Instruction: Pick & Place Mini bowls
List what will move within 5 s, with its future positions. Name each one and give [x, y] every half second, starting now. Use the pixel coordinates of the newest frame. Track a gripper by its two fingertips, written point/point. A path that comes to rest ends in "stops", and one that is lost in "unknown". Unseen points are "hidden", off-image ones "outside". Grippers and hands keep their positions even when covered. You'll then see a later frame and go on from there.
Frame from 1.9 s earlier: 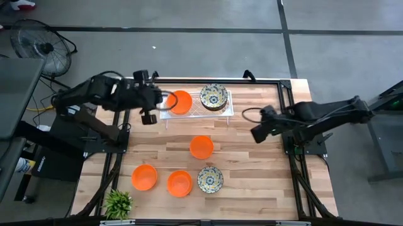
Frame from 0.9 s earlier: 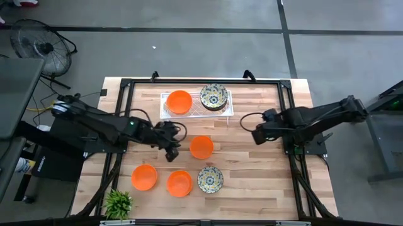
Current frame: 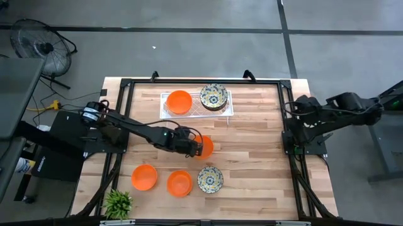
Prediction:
orange mini bowl: [201, 147] [201, 147] [204, 149] [207, 152] [207, 152] [207, 151] [208, 152] [209, 152] [208, 152] [207, 152] [203, 151]
robot's left gripper: [191, 146]/[194, 147] [188, 148]/[192, 149] [189, 147]/[195, 149] [192, 147]/[199, 149] [192, 148]/[198, 150] [193, 148]/[199, 150] [195, 150]/[200, 152] [198, 151]/[198, 151] [198, 148]/[198, 148] [199, 146]/[199, 146] [196, 141]/[196, 141]

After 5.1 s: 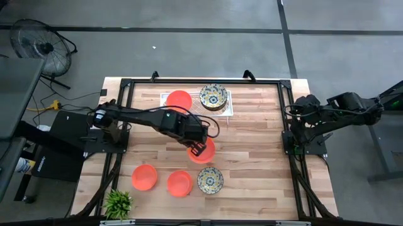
orange mini bowl: [201, 150] [189, 123] [182, 98] [181, 95] [181, 96] [180, 98] [180, 100] stops
robot's left gripper: [192, 138]/[192, 138] [178, 114]/[178, 114] [171, 88]/[171, 88] [171, 84]/[171, 84] [170, 91]/[170, 91] [169, 92]/[169, 92] [169, 92]/[169, 92] [166, 91]/[172, 93] [166, 91]/[172, 94] [167, 91]/[172, 94] [170, 92]/[170, 93]

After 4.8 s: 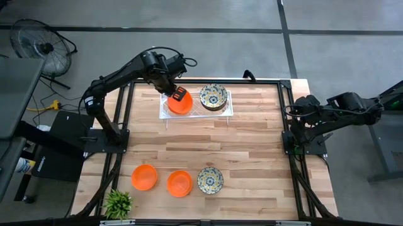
robot's left gripper: [169, 92]/[171, 93] [170, 93]/[170, 93] [172, 93]/[173, 94] [166, 88]/[172, 93] [173, 103]/[178, 111] [181, 120]/[185, 129] [201, 135]/[204, 145] [188, 126]/[189, 136] [168, 127]/[168, 137] [150, 123]/[148, 133] [147, 128]/[144, 138]
robot's right gripper: [285, 121]/[289, 113] [285, 121]/[289, 113] [285, 121]/[289, 113] [285, 122]/[289, 114] [285, 123]/[289, 115] [284, 123]/[289, 116] [284, 123]/[289, 116] [278, 126]/[283, 120] [261, 139]/[267, 134] [235, 162]/[241, 157] [225, 170]/[231, 165]

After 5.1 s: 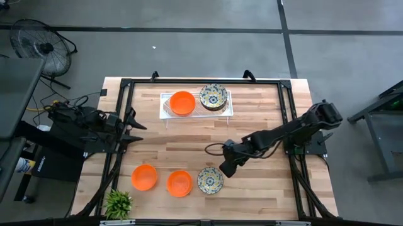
blue floral patterned bowl: [210, 180] [210, 180] [210, 180] [210, 180] [211, 180] [212, 174] [220, 143] [227, 113] [220, 95] [213, 92] [213, 93]
robot's left gripper: [147, 129]/[144, 139] [144, 136]/[139, 145] [139, 144]/[133, 153] [137, 148]/[131, 156] [138, 148]/[131, 157] [138, 148]/[132, 156] [139, 147]/[132, 156] [139, 146]/[133, 155] [142, 141]/[137, 150] stops
robot's right gripper: [225, 171]/[231, 165] [223, 169]/[229, 165] [219, 170]/[226, 166] [218, 179]/[225, 174] [216, 177]/[222, 173] [221, 178]/[223, 177] [232, 162]/[232, 162] [243, 113]/[243, 113] [232, 96]/[232, 96] [224, 90]/[224, 90] [223, 91]/[224, 91]

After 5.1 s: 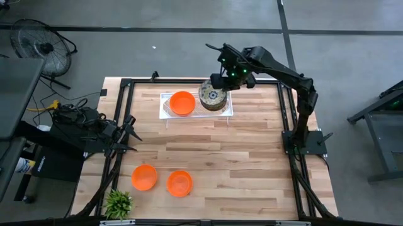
robot's left gripper: [143, 141]/[138, 150] [143, 141]/[138, 150] [148, 134]/[146, 142] [146, 148]/[144, 156] [147, 162]/[146, 169] [147, 166]/[147, 173] [146, 161]/[146, 169] [146, 159]/[145, 166] [146, 158]/[145, 166] [146, 161]/[146, 162] [146, 163]/[146, 163]
robot's right gripper: [223, 91]/[224, 91] [222, 91]/[227, 91] [243, 79]/[250, 77] [261, 77]/[268, 72] [250, 99]/[253, 91] [250, 125]/[250, 119] [254, 135]/[253, 128] [253, 136]/[251, 130] [253, 139]/[251, 133] stops

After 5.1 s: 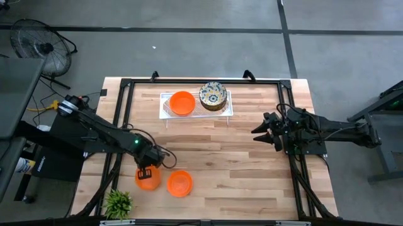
orange mini bowl: [148, 178] [148, 169] [146, 148] [155, 124] [166, 104] [175, 95] [180, 97] [181, 101] stops
robot's left gripper: [146, 164]/[146, 164] [144, 161]/[144, 161] [134, 140]/[134, 140] [146, 118]/[146, 118] [155, 98]/[155, 98] [166, 89]/[166, 89] [170, 89]/[170, 89] [170, 93]/[170, 93] [170, 91]/[172, 93] [168, 83]/[171, 87] [172, 81]/[175, 88]

